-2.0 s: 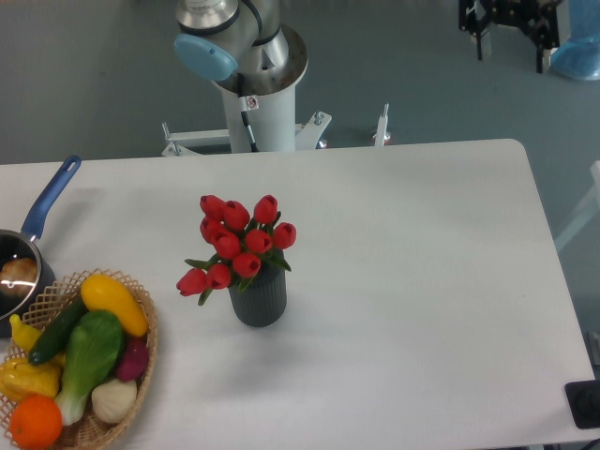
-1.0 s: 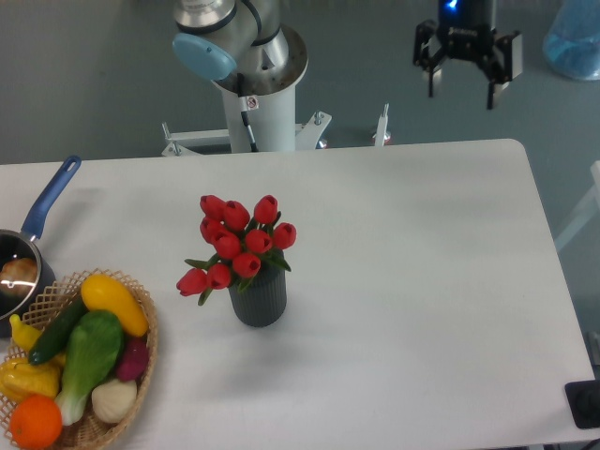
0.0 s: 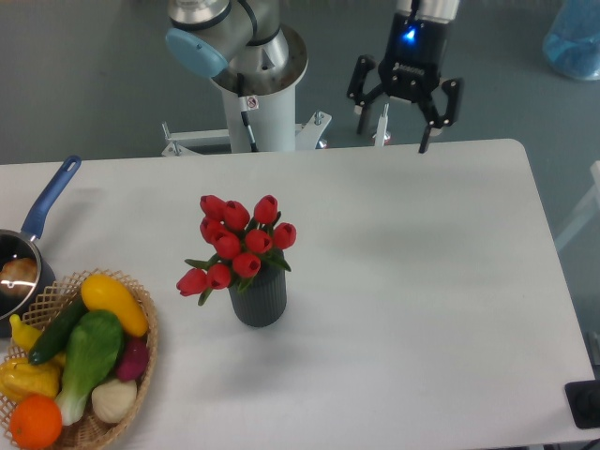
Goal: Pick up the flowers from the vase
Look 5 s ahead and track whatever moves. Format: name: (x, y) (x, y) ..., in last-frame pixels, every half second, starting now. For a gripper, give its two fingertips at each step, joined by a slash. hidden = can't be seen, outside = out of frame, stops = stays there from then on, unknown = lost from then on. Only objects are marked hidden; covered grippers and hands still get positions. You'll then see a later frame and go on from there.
gripper: (419, 150)/(363, 133) (382, 172)/(328, 149) (354, 187)/(304, 160) (355, 189)/(303, 164) (335, 217)/(288, 187) (313, 242)/(269, 207) (307, 248)/(263, 212) (295, 256)/(253, 218) (290, 264)/(246, 226) (279, 274)/(237, 234) (275, 279)/(237, 243)

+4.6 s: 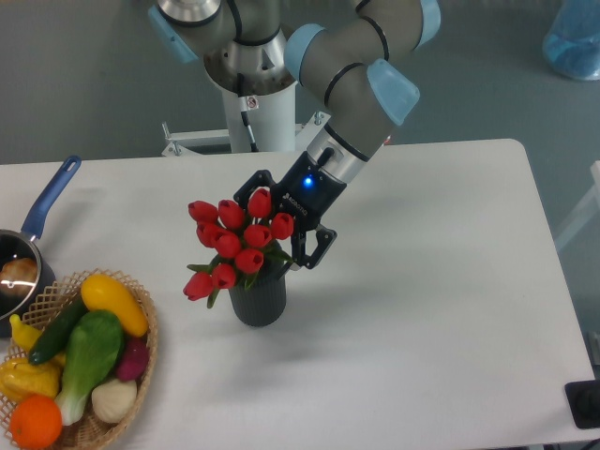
red tulip bouquet: (240, 247) (243, 256) (244, 263) (241, 263) (237, 259) (239, 246) (249, 222) (258, 197) (266, 172) (289, 157) (324, 149)
gripper: (278, 274)/(236, 235) (272, 279)/(238, 247) (266, 277)/(242, 254) (257, 273)/(242, 258) (252, 270)/(239, 257) (250, 260)/(236, 247) (267, 240)/(251, 227) (272, 222)/(256, 209) (278, 196)/(260, 182) (289, 176)/(270, 162) (316, 160)/(295, 146)

